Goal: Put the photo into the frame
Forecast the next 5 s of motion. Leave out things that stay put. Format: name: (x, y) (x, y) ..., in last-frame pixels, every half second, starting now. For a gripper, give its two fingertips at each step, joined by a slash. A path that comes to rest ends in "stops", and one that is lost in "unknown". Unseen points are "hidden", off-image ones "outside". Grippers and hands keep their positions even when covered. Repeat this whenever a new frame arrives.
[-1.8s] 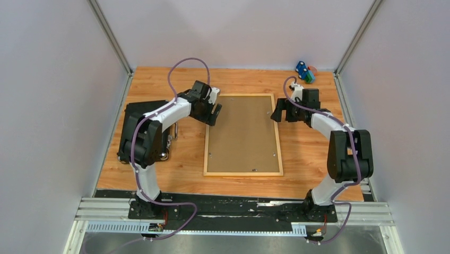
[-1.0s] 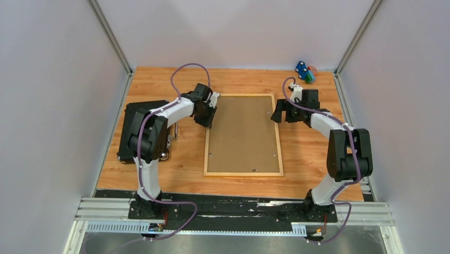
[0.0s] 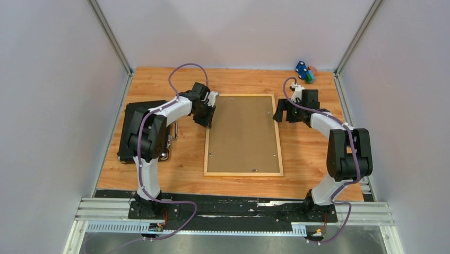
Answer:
robot's left gripper: (207, 127)/(211, 128) (200, 127)/(213, 131) (201, 101)/(216, 106) (204, 105)/(219, 108) (204, 105)/(219, 109) (205, 106)/(220, 109) (203, 109)/(219, 113) (202, 125)/(212, 128) (205, 129)/(211, 130) stops

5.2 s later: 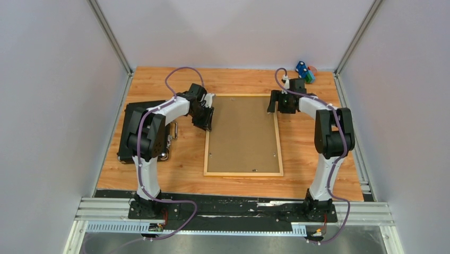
robot's right gripper: (268, 111)/(281, 112) (266, 111)/(279, 111) (266, 112)/(278, 111) (267, 112)/(278, 111) (270, 114)/(278, 113) (274, 113)/(280, 112) (272, 114)/(282, 112) (273, 117)/(284, 115) (274, 134)/(282, 133) (275, 135)/(278, 134) (269, 120)/(275, 119)

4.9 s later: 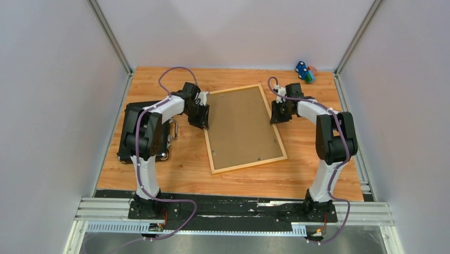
robot's right gripper: (272, 123)/(274, 122) (269, 124)/(280, 122) (271, 138)/(281, 135) (269, 141)/(278, 138) (271, 142)/(277, 140) (272, 140)/(276, 138) (273, 137)/(275, 136) stops

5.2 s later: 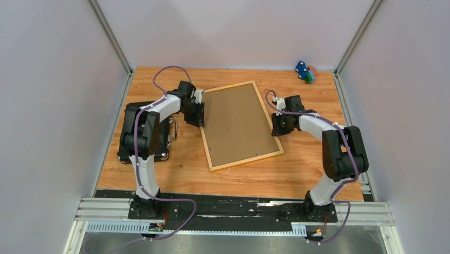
wooden picture frame with brown backing: (236, 125) (236, 125) (237, 125) (239, 125) (239, 125) (239, 127) (241, 136) stops
robot's left gripper: (199, 126)/(204, 126) (200, 126)/(205, 126) (200, 126)/(205, 126) (202, 127)/(207, 127) (203, 127)/(208, 127) (201, 127)/(211, 127) (197, 115)/(209, 116) (197, 116)/(208, 117) (201, 118)/(210, 119) stops
robot's right gripper: (273, 134)/(276, 133) (271, 133)/(278, 131) (270, 125)/(277, 123) (268, 120)/(275, 119) (269, 117)/(273, 117) (271, 119)/(273, 119) (274, 132)/(276, 132) stops

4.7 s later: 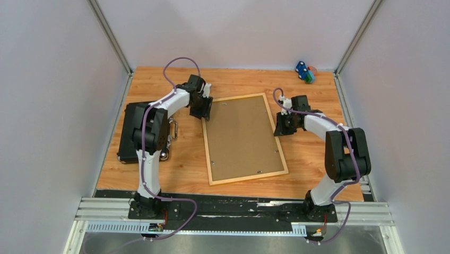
robot's right gripper: (275, 134)/(276, 134) (275, 135)/(276, 135) (275, 135)/(277, 135) (275, 135)/(277, 135) (276, 134)/(277, 134) (274, 134)/(278, 134) (272, 127)/(278, 126) (272, 124)/(274, 124) (274, 130)/(276, 130) stops

